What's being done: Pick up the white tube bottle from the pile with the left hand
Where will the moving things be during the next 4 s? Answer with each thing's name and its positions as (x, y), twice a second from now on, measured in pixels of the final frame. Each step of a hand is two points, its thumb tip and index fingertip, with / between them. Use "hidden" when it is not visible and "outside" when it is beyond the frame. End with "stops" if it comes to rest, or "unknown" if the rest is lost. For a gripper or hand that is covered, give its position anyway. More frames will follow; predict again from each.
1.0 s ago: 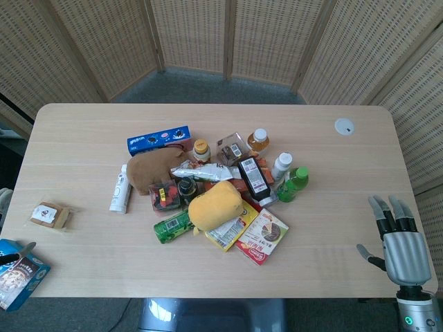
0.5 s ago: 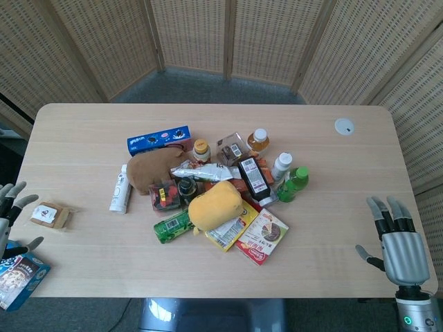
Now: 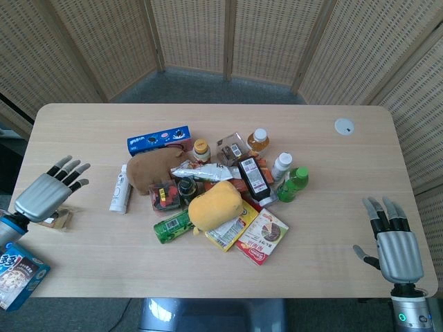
white tube bottle: (121, 190) (121, 190) (121, 190) (121, 190) (124, 190) (118, 192) (118, 192) (119, 192) (121, 171)
brown plush toy: (156, 169) (156, 169) (156, 169) (157, 167) (162, 167) (162, 166) (157, 166) (162, 163) (164, 163)
left robot hand: (58, 214)/(88, 181) (85, 207)/(107, 186) (105, 204)/(122, 190) (111, 202)/(127, 189) (114, 201)/(133, 189) (114, 199)/(133, 195) (115, 199)/(135, 198) (115, 196)/(132, 190) (113, 179)/(127, 170)

